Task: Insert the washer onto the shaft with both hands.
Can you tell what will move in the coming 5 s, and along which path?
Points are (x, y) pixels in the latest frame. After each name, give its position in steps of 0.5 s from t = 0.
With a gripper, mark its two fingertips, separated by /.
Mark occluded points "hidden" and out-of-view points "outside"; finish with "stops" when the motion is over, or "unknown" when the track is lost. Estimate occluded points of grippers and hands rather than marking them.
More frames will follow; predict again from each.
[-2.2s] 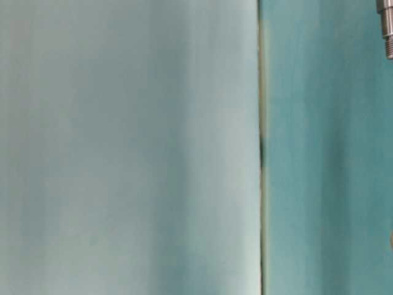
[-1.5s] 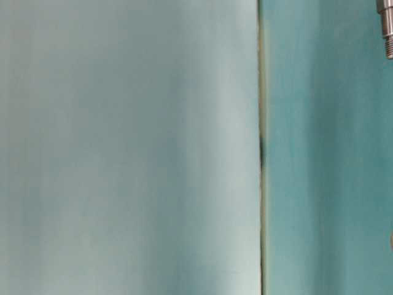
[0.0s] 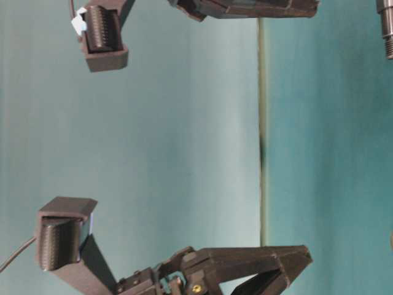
left gripper: (311, 260)/(306, 248) (342, 259)/(323, 245) (373, 258)/(341, 242) (388, 256)/(363, 239) (392, 253)/(388, 237) (392, 253)/(388, 237) (392, 252)/(389, 237) (392, 252)/(389, 237) (392, 250)/(391, 238) stops
right gripper: (319, 3)/(315, 12) (330, 2)/(322, 15) (342, 1)/(329, 17) (358, 0)/(341, 18) (376, 0)/(355, 17) (383, 0)/(363, 16) (390, 0)/(371, 15) (392, 0)/(374, 15) (392, 0)/(379, 13) (392, 0)/(387, 9) (392, 2)/(387, 11)

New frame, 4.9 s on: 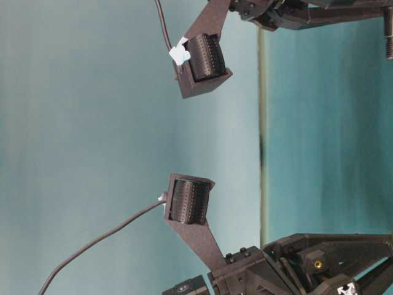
threaded steel shaft: (389, 20) (389, 22) (389, 23) (388, 23) (377, 25) (348, 31) (320, 36) (309, 36) (311, 41) (337, 47) (337, 57)
silver ring washer: hidden hidden hidden hidden (366, 239) (308, 236) (251, 233) (228, 231) (247, 203) (268, 161) (279, 140)
left gripper: (392, 247)/(392, 240) (392, 247)/(392, 240) (392, 247)/(392, 240) (392, 248)/(390, 241) (370, 248)/(363, 241) (312, 243)/(305, 238) (254, 238)/(247, 235) (231, 235)/(225, 232) (251, 206)/(244, 204) (272, 164)/(265, 162) (282, 142)/(276, 141)
right gripper: (392, 1)/(387, 10) (392, 6)/(385, 17) (392, 7)/(385, 17) (392, 7)/(385, 17) (384, 9)/(374, 18) (362, 15)/(350, 22) (340, 21)/(326, 26) (332, 21)/(317, 25) (333, 27)/(318, 30) (360, 32)/(344, 37) (361, 44)/(344, 48)

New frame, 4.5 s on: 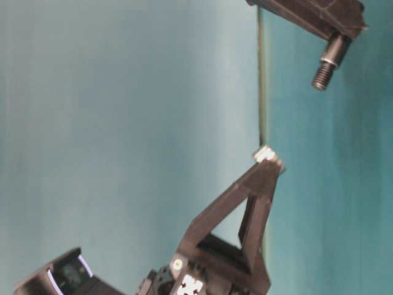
threaded steel shaft: (338, 47) (337, 57) (334, 67) (330, 70) (325, 72) (321, 75) (317, 82) (319, 82) (321, 82) (323, 83) (325, 83)
silver ring washer: (269, 160) (279, 140) (290, 123) (294, 118) (297, 113) (301, 107) (314, 87) (317, 85) (319, 84) (320, 84) (324, 85)
left gripper: (272, 163)/(265, 161) (283, 142)/(276, 140) (294, 124)/(287, 123) (299, 118)/(291, 119) (303, 113)/(295, 114) (309, 106)/(299, 109) (323, 86)/(312, 90) (326, 84)/(314, 88) (328, 82)/(315, 87) (327, 99)/(308, 105) (308, 163)/(285, 161)
right gripper: (361, 33)/(345, 37) (361, 45)/(344, 48) (357, 55)/(340, 59) (352, 59)/(335, 62) (347, 62)/(331, 64) (343, 65)/(327, 67) (339, 76)/(322, 75) (342, 74)/(324, 74) (343, 74)/(326, 73) (345, 73)/(327, 73) (348, 72)/(329, 72)

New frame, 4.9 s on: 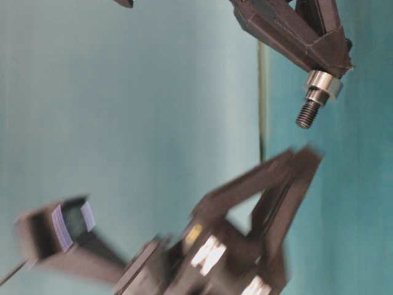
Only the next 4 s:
left gripper: (315, 151)/(291, 151) (288, 197)/(269, 189) (261, 244)/(248, 227) (252, 264)/(240, 243) (253, 265)/(241, 243) (253, 265)/(241, 244) (255, 266)/(242, 245) (257, 268)/(244, 246) (258, 269)/(245, 247)

